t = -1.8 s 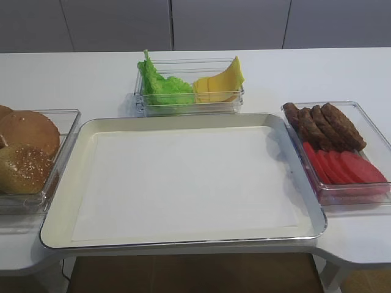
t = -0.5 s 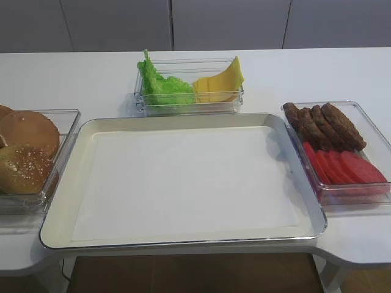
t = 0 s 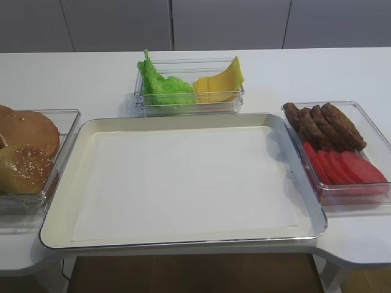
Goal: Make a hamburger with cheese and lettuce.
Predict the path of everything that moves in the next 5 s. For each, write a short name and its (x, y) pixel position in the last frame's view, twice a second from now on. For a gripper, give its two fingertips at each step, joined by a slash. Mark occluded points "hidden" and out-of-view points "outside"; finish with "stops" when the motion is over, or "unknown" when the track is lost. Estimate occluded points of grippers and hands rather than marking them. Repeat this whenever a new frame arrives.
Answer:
bottom bun half: (0, 127) (0, 127) (0, 127) (0, 127) (0, 127) (0, 127) (0, 127) (0, 127) (0, 125) (0, 122) (0, 109)

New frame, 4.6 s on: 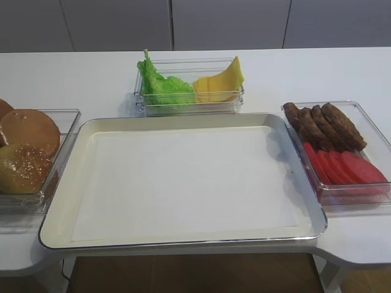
bottom bun half: (0, 121) (0, 106) (0, 90) (31, 89) (102, 99) (164, 127) (175, 136) (176, 138) (179, 141) (181, 143) (182, 154)
robot's left gripper: outside outside outside (13, 74)/(19, 75) (91, 88)/(94, 92) (166, 115)/(168, 121) (175, 127)/(176, 133) (175, 128)/(176, 133) (179, 132)/(180, 138) (180, 135)/(181, 141) (176, 138)/(180, 153)

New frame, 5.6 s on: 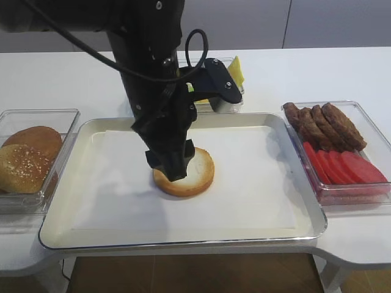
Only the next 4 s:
robot's left gripper: (170, 158)/(176, 178) (163, 146)/(179, 162) (151, 123)/(174, 128) (79, 103)/(105, 111) outside outside stops

